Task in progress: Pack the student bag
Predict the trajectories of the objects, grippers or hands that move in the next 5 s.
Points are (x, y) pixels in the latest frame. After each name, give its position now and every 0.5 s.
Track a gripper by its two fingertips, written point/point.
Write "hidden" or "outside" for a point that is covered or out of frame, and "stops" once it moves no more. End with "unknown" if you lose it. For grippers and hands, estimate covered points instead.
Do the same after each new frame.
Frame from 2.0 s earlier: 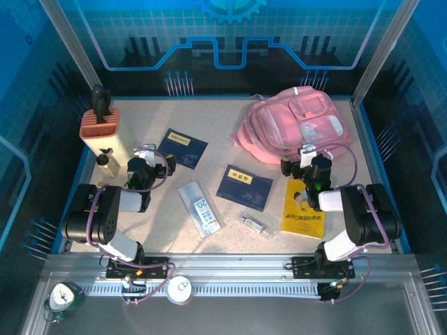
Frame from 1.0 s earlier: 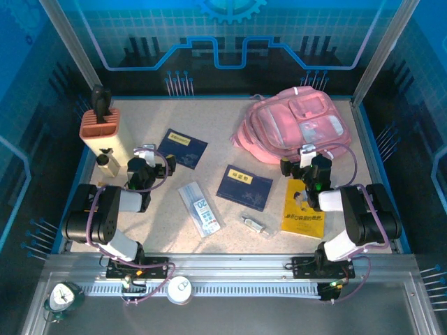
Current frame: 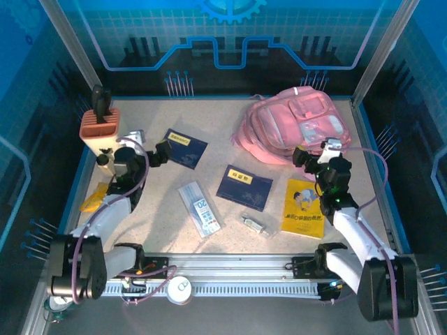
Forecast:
pink backpack: (293, 126) (293, 126) (293, 126) (293, 126) (293, 126) (280, 128) (264, 132) (251, 135) (249, 134) (248, 134) (247, 131)
navy notebook with yellow label: (182, 148) (182, 148) (182, 148) (182, 148) (182, 148) (175, 149) (167, 150) (160, 151) stops
robot's left gripper: (141, 144)/(164, 141) (150, 160)/(166, 147) (194, 169)/(213, 158) (227, 162)/(247, 154) (232, 152)/(249, 143) (239, 147)/(255, 138) (219, 151)/(223, 148) (196, 151)/(208, 142) (220, 160)/(236, 153) (223, 172)/(239, 168) (232, 170)/(246, 170)
robot's right gripper: (300, 147)/(325, 149) (297, 162)/(318, 170) (276, 184)/(296, 192) (275, 176)/(294, 184) (276, 170)/(296, 177) (277, 166)/(297, 174) (275, 168)/(295, 174) (271, 166)/(290, 175) (267, 166)/(280, 178) (265, 166)/(272, 174) (267, 158)/(267, 158)

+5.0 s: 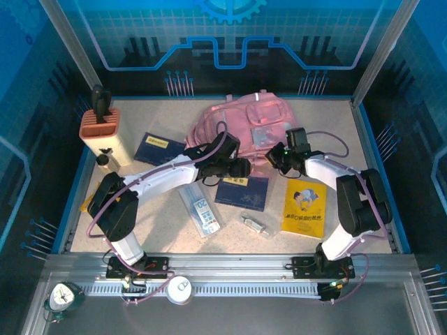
pink backpack: (247, 131) (246, 124) (245, 124) (245, 124) (246, 124) (250, 122) (251, 121) (249, 123) (247, 124) (263, 124) (254, 132)
robot's left gripper: (232, 169)/(246, 170) (239, 162)/(252, 167) (246, 155)/(256, 159) (252, 151)/(253, 151) (243, 152)/(244, 152) (242, 152)/(242, 152) (254, 156)/(255, 156) (254, 156)/(255, 156) (253, 160)/(254, 160) (232, 153)/(232, 153) (262, 159)/(263, 159)
robot's right gripper: (267, 157)/(267, 158) (268, 140)/(268, 140) (267, 141)/(267, 142) (267, 140)/(267, 141) (271, 139)/(271, 140) (277, 127)/(278, 128) (283, 127)/(291, 139) (266, 140)/(272, 154) (266, 146)/(267, 147) (277, 130)/(278, 131) (283, 122)/(290, 131)

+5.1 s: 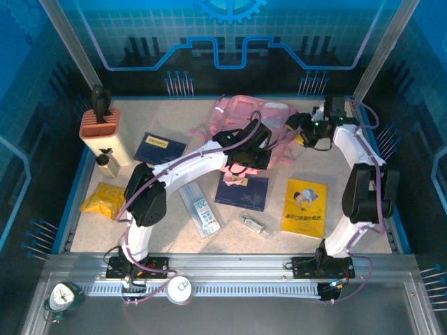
pink backpack: (253, 133) (255, 133) (253, 133) (250, 132) (242, 131) (242, 133) (242, 132) (247, 130) (253, 129) stops
robot's left gripper: (263, 162)/(264, 162) (265, 164)/(266, 164) (263, 170)/(263, 170) (233, 168)/(233, 168) (256, 167)/(256, 167) (267, 167)/(267, 168) (266, 169)/(267, 169) (248, 168)/(249, 169) (252, 165)/(253, 165) (261, 169)/(262, 170) (261, 174)/(261, 174)
robot's right gripper: (285, 126)/(294, 137) (271, 149)/(279, 163) (273, 156)/(274, 156) (278, 145)/(278, 145) (280, 128)/(291, 138) (276, 150)/(286, 165) (271, 154)/(277, 161) (294, 143)/(295, 144) (289, 134)/(304, 146) (269, 155)/(283, 170) (272, 163)/(274, 165)

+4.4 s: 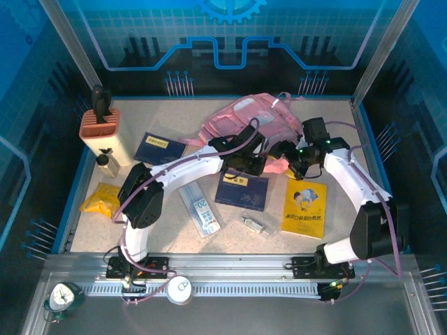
yellow book: (304, 208) (304, 208) (304, 208) (304, 208) (304, 208) (304, 208) (304, 208) (297, 205) (292, 203) stops
robot's left gripper: (260, 169)/(260, 169) (261, 174)/(262, 174) (237, 168)/(238, 168) (223, 146)/(224, 146) (212, 144)/(219, 144) (234, 168)/(245, 166) (265, 200)/(276, 199) (257, 199)/(268, 196) (245, 198)/(255, 195) (273, 200)/(280, 199) (272, 203)/(278, 203)
robot's right gripper: (270, 157)/(285, 171) (271, 163)/(275, 167) (280, 158)/(280, 158) (268, 156)/(268, 156) (239, 154)/(248, 161) (267, 168)/(290, 178) (292, 199)/(309, 213) (280, 197)/(291, 207) (269, 187)/(282, 196) (293, 202)/(308, 215) (290, 207)/(306, 219)

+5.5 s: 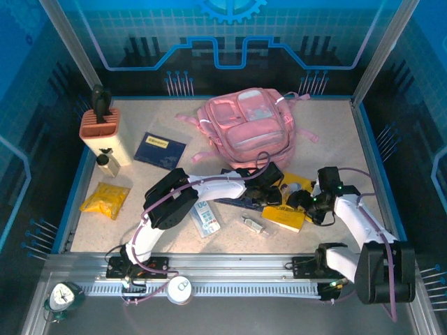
yellow book: (290, 202) (289, 200) (288, 199) (283, 191) (269, 172) (256, 153) (249, 145) (248, 146) (249, 146) (253, 135) (259, 123)
robot's left gripper: (271, 203)/(277, 203) (271, 203)/(277, 203) (271, 203)/(277, 203) (266, 195)/(278, 194) (244, 172)/(262, 165) (227, 157)/(239, 146) (232, 148)/(238, 140) (230, 146)/(233, 142) (230, 144)/(231, 143) (237, 131)/(237, 130) (242, 117)/(243, 116)
robot's right gripper: (289, 205)/(303, 216) (293, 204)/(302, 211) (297, 205)/(298, 206) (304, 200)/(304, 201) (305, 172)/(305, 172) (270, 157)/(270, 157) (264, 154)/(264, 154) (264, 155)/(264, 155) (265, 155)/(266, 156) (263, 151)/(273, 162) (266, 135)/(268, 150)

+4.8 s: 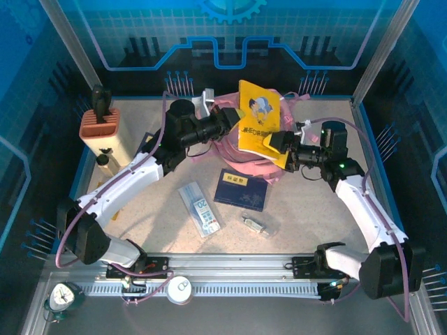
yellow book: (259, 121) (260, 126) (271, 134) (291, 143) (299, 148) (301, 150) (304, 151) (305, 154) (288, 155) (258, 144) (251, 135)
robot's left gripper: (242, 116)/(243, 115) (239, 122)/(240, 121) (237, 133)/(239, 132) (231, 132)/(242, 136) (247, 136)/(258, 144) (252, 140)/(262, 151) (257, 144)/(257, 145) (251, 119)/(251, 120) (251, 110)/(251, 111) (251, 109)/(252, 110) (249, 106)/(249, 107)
robot's right gripper: (264, 142)/(269, 156) (270, 134)/(270, 144) (270, 148)/(271, 150) (296, 156)/(298, 158) (306, 161)/(307, 163) (305, 161)/(307, 163) (307, 161)/(308, 163) (310, 163)/(312, 166) (294, 166)/(296, 168) (264, 153)/(265, 155) (255, 141)/(262, 146)

